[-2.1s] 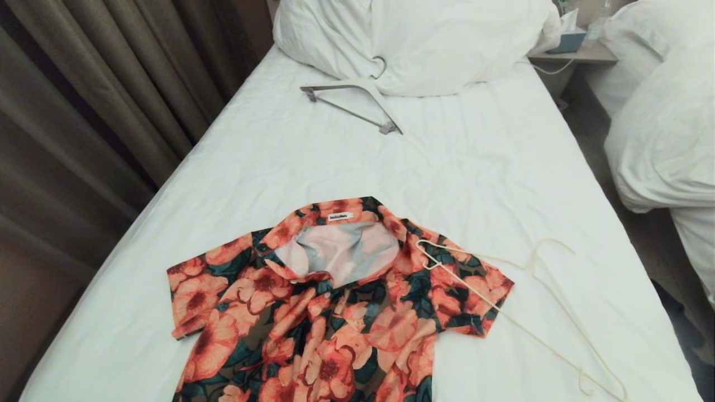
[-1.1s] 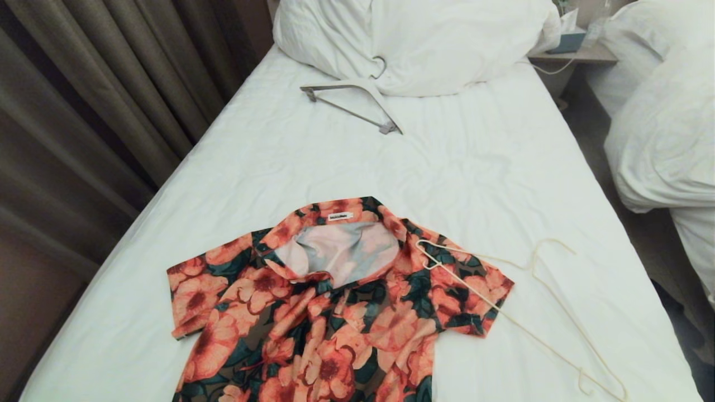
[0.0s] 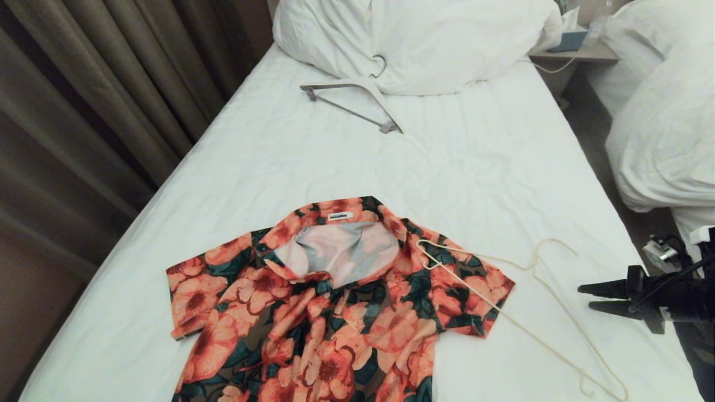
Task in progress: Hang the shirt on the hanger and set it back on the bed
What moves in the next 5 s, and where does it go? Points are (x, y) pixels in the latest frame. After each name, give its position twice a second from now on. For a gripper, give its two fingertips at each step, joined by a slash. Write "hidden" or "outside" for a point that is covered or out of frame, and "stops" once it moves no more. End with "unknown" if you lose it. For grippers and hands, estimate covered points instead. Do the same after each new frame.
cream wire hanger: (531, 301) (531, 301) (530, 301) (528, 301) (530, 297) (541, 281) (553, 265) (540, 256) (525, 249) (513, 245) (516, 234)
robot's left gripper: outside outside outside outside outside outside outside outside outside outside (124, 359)/(126, 359)
robot's right gripper: (581, 293)/(591, 306) (575, 283)/(583, 303) (555, 298)/(563, 310) (540, 313)/(543, 315) (533, 317)/(534, 316) (541, 303)/(541, 303) (562, 284)/(562, 283) (580, 265)/(580, 264) (550, 280)/(549, 278) (536, 281)/(535, 278) (535, 266)/(535, 263)

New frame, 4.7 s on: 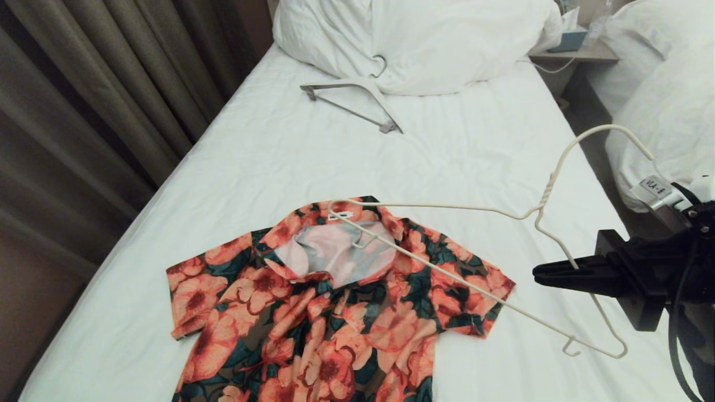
orange floral shirt: (328, 313) (328, 313) (328, 313) (328, 313) (328, 313) (328, 313) (328, 313) (328, 310) (328, 306) (338, 305) (349, 303)
cream wire hanger: (511, 243) (520, 227) (510, 227) (506, 229) (503, 230) (503, 231) (501, 233) (485, 239) (467, 246) (459, 252) (455, 254)
robot's left gripper: outside (193, 314)/(194, 314) (265, 258)/(277, 255) (250, 261)/(283, 253) (240, 266)/(280, 255) (251, 258)/(292, 247) (265, 253)/(285, 248) (277, 241)/(279, 241) (288, 212)/(290, 212) (317, 193)/(319, 193) (366, 183)/(368, 183)
robot's right gripper: (533, 278)/(533, 276) (537, 256)/(536, 254) (525, 254)/(524, 252) (522, 256)/(522, 254) (519, 257)/(519, 255) (518, 257)/(518, 255) (517, 259)/(517, 257) (511, 257)/(511, 255) (489, 270)/(489, 268) (483, 280)/(483, 278) (471, 281)/(471, 279)

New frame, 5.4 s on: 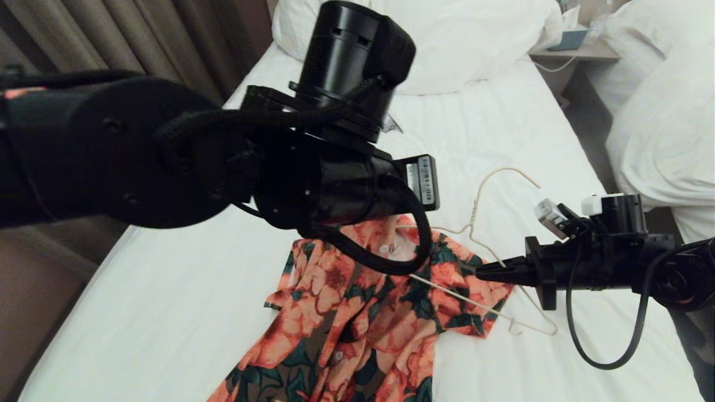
orange floral shirt: (357, 301) (357, 301) (357, 300) (357, 299) (354, 299) (351, 298) (344, 295) (331, 293) (319, 295) (315, 299) (312, 303)
cream wire hanger: (452, 254) (438, 249) (424, 244) (410, 239) (399, 237) (389, 237) (376, 236) (367, 237) (353, 245) (344, 251) (339, 255)
robot's left gripper: (410, 194)/(412, 193) (471, 210)/(473, 210) (485, 228)/(487, 228) (475, 248)/(478, 249) (446, 263)/(512, 280) (372, 318)/(449, 364) (260, 277)/(338, 311) (131, 247)/(152, 256) (141, 203)/(163, 213) (181, 227)/(220, 287) (232, 207)/(280, 275)
robot's right gripper: (476, 276)/(476, 274) (464, 279)/(463, 277) (436, 265)/(436, 263) (425, 267)/(425, 265) (425, 266)/(425, 263) (423, 256)/(423, 254) (393, 254)/(393, 251) (396, 259)/(396, 256) (387, 274)/(386, 270) (380, 286)/(379, 282) (378, 292)/(377, 288)

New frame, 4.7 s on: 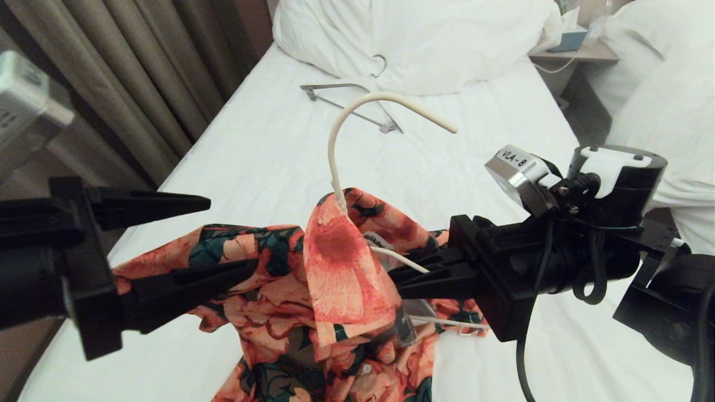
orange floral shirt: (313, 301) (310, 304) (308, 306) (305, 309) (296, 315) (288, 320) (287, 316) (280, 305) (271, 280) (261, 263) (250, 254)
cream wire hanger: (340, 255) (339, 256) (338, 258) (336, 260) (333, 264) (333, 261) (333, 252) (325, 219) (305, 174) (290, 145) (277, 127)
robot's left gripper: (206, 207)/(252, 271) (248, 225)/(294, 301) (276, 232)/(320, 317) (292, 230)/(327, 296) (309, 261)/(313, 268) (307, 254)/(311, 261) (308, 247)/(311, 252) (307, 231)/(310, 236) (292, 191)/(295, 195) (276, 161)/(280, 163) (259, 139)/(262, 140)
robot's right gripper: (378, 291)/(377, 287) (377, 291)/(377, 287) (376, 296)/(375, 292) (376, 297)/(375, 292) (375, 292)/(375, 287) (379, 281)/(378, 276) (397, 308)/(387, 256) (454, 247)/(479, 219) (505, 192)/(529, 187) (551, 207)/(552, 207) (511, 250)/(512, 250)

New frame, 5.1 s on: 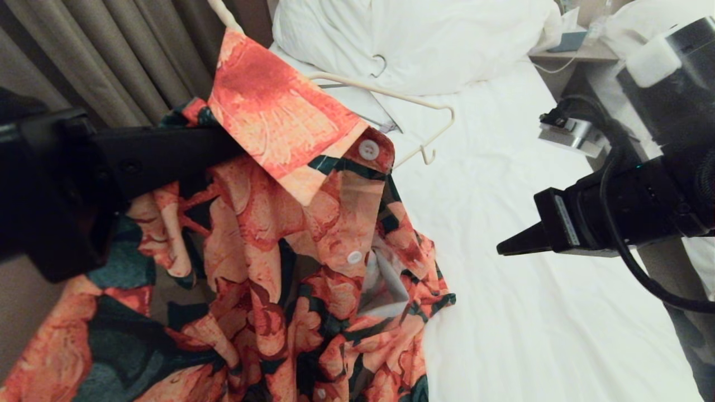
orange floral shirt: (248, 252) (249, 254) (250, 256) (249, 256) (251, 255) (259, 252) (272, 255) (285, 259) (296, 259) (299, 253) (288, 240)
cream wire hanger: (275, 123) (275, 127) (275, 131) (271, 130) (275, 133) (292, 142) (310, 155) (321, 165) (325, 169) (323, 165) (312, 149)
robot's left gripper: (258, 139)/(261, 141) (260, 143)/(263, 144) (262, 146)/(265, 148) (260, 145)/(263, 147) (259, 143)/(262, 144) (273, 141)/(276, 143) (292, 153)/(296, 154) (305, 164)/(309, 166) (317, 175)/(321, 177) (304, 161)/(307, 163) (278, 144)/(282, 145)
robot's right gripper: (502, 254)/(505, 254) (439, 260)/(476, 254) (384, 259)/(432, 244) (373, 246)/(402, 237) (397, 220)/(399, 220) (428, 202)/(430, 202) (448, 186)/(450, 186) (463, 172)/(464, 172) (477, 150)/(479, 150) (482, 152)/(483, 152) (489, 147)/(491, 147)

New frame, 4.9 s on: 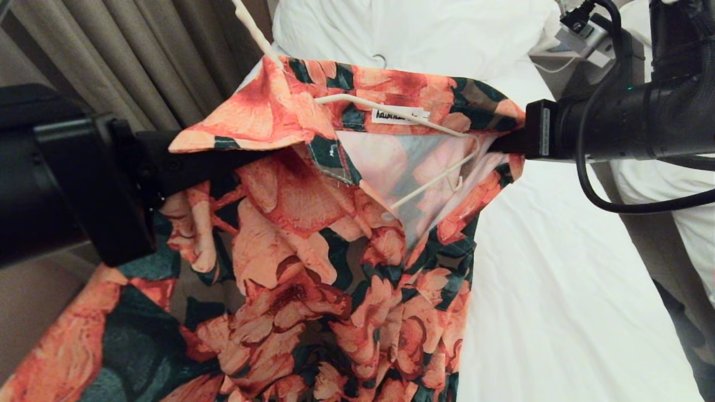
orange floral shirt: (286, 239) (299, 247) (306, 244) (303, 233) (300, 237) (318, 235) (337, 233) (354, 229) (357, 223) (350, 220) (348, 239)
cream wire hanger: (311, 147) (319, 158) (317, 160) (312, 139) (312, 142) (324, 135) (335, 128) (350, 117) (350, 103) (343, 94) (345, 147)
robot's left gripper: (278, 143)/(282, 144) (292, 156)/(295, 157) (305, 156)/(309, 157) (285, 143)/(289, 145) (280, 140)/(284, 141) (285, 144)/(289, 145) (302, 135)/(306, 136) (339, 121)/(343, 122) (351, 114)/(355, 115) (340, 85)/(342, 85) (330, 71)/(332, 71)
robot's right gripper: (489, 148)/(491, 148) (491, 147)/(492, 147) (462, 126)/(464, 127) (483, 124)/(485, 124) (491, 137)/(493, 137) (478, 138)/(480, 138) (453, 129)/(455, 129) (412, 136)/(415, 136) (388, 162)/(391, 162) (360, 176)/(407, 165) (378, 190)/(447, 170)

